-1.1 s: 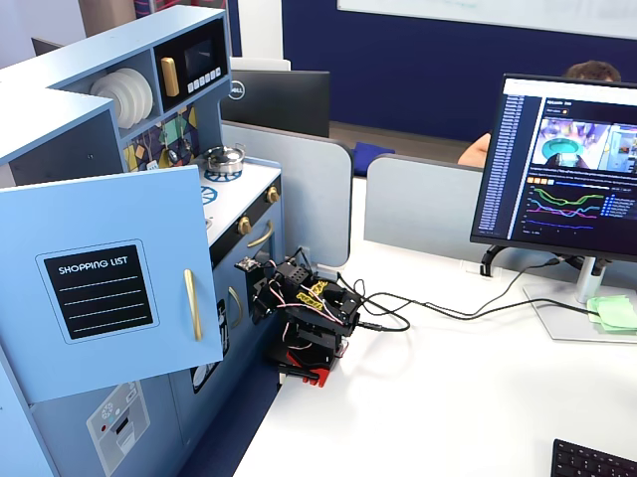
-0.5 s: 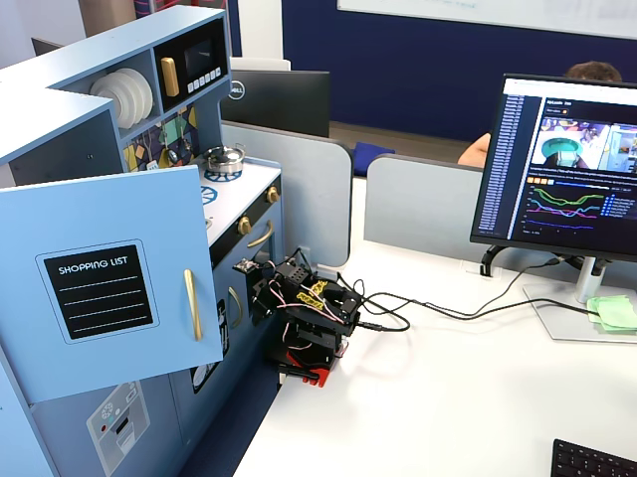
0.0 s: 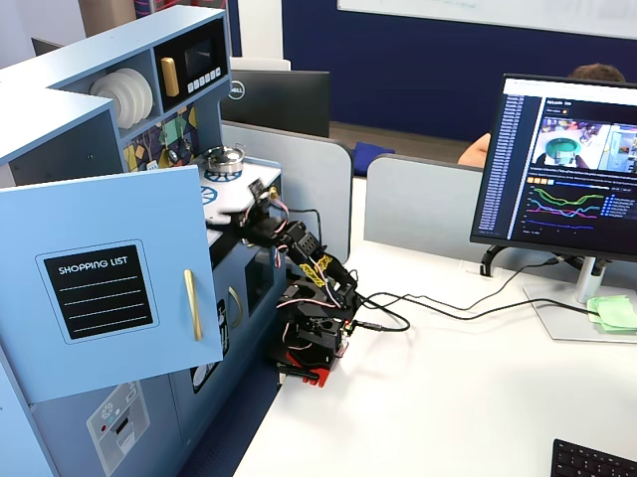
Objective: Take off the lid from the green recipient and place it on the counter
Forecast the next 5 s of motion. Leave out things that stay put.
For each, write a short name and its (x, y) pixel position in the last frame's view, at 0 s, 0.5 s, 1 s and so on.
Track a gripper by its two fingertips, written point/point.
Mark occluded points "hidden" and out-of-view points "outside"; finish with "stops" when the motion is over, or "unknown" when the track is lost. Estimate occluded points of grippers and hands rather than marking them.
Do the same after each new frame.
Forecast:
green toy pan: hidden hidden hidden hidden (168, 150) (192, 160) (209, 185) (211, 198) stops
black robot gripper: (206, 227)/(219, 213) (197, 218)/(206, 207) (188, 209)/(194, 200) (183, 194)/(187, 187) (184, 169)/(188, 161) (202, 169)/(208, 163) (216, 192)/(223, 188) (221, 222)/(231, 223) (225, 252)/(242, 262) (238, 294)/(253, 301) (252, 330)/(257, 326)

